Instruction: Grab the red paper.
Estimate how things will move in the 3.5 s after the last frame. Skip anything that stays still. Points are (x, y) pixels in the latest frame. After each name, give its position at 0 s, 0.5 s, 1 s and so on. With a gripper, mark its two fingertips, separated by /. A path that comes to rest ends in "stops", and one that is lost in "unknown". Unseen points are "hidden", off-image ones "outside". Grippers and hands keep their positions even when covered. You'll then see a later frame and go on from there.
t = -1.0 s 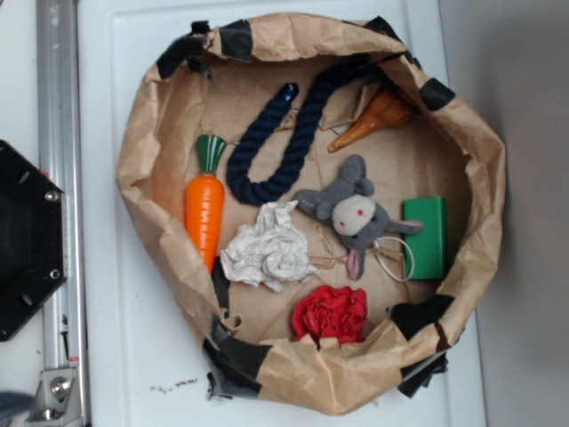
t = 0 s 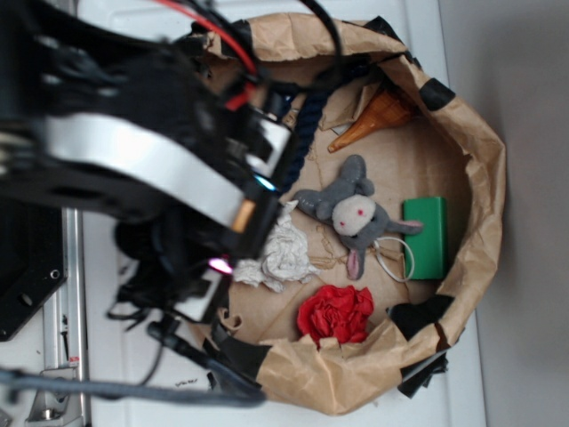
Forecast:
crumpled red paper: (335, 318) (337, 320) (335, 318) (342, 318) (349, 318) (354, 317) (357, 308) (343, 177)
gray plush donkey: (356, 213) (356, 213) (356, 213) (355, 214) (354, 215) (352, 214) (345, 206) (349, 146)
robot gripper: (279, 153)/(216, 288) (347, 150)/(296, 262) (388, 153)/(339, 252) (387, 197)/(327, 284) (387, 241)/(315, 316) (383, 277)/(310, 338) (365, 281)/(332, 321) (351, 154)/(317, 195)

